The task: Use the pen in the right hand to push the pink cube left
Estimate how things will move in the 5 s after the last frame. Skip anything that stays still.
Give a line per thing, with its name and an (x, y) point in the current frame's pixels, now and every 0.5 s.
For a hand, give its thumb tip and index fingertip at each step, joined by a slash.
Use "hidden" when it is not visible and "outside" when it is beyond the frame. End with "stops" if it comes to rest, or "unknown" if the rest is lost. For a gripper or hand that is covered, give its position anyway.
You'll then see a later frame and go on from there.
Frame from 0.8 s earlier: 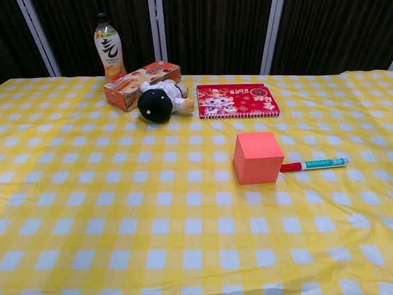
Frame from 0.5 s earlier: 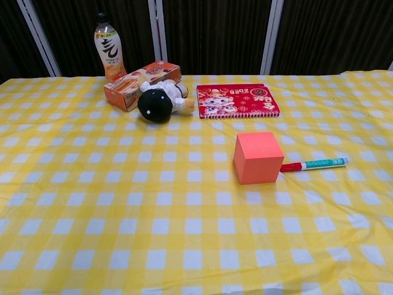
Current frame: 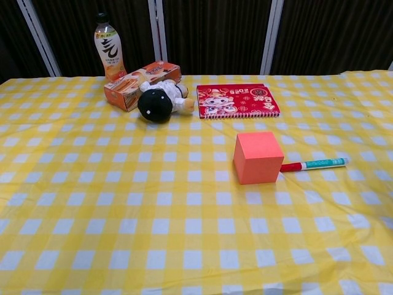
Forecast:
pink cube: (258, 157) (258, 157) (258, 157) (258, 157) (258, 157) (258, 157) (258, 157) (257, 157) (217, 156) (222, 157) (204, 158)
teal pen with red cap: (314, 165) (314, 165) (314, 165) (314, 165) (314, 168) (323, 153) (331, 148) (311, 153) (269, 149) (295, 151) (266, 158)
right robot hand: outside outside (312, 167)/(300, 143) (309, 174)/(300, 154) (302, 174)/(300, 162) (307, 158)/(307, 148) (315, 152)/(316, 143) (295, 157)/(297, 147) (254, 153)/(256, 144) (280, 154)/(281, 145) (251, 161)/(252, 152)

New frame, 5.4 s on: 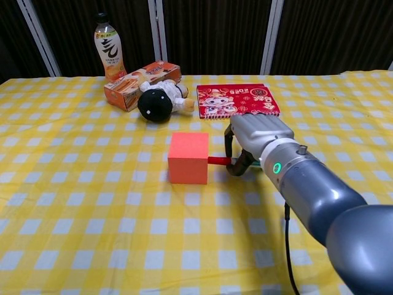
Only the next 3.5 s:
pink cube: (189, 158) (173, 158) (174, 159) (158, 159) (135, 159) (129, 159) stops
teal pen with red cap: (243, 163) (235, 163) (245, 158) (214, 158) (192, 161) (230, 147) (306, 141) (336, 149)
right robot hand: (228, 167)/(229, 157) (222, 168)/(224, 158) (231, 163)/(233, 153) (201, 163)/(203, 153) (179, 165)/(181, 155) (215, 152)/(216, 142) (289, 146)/(290, 136) (324, 152)/(321, 140)

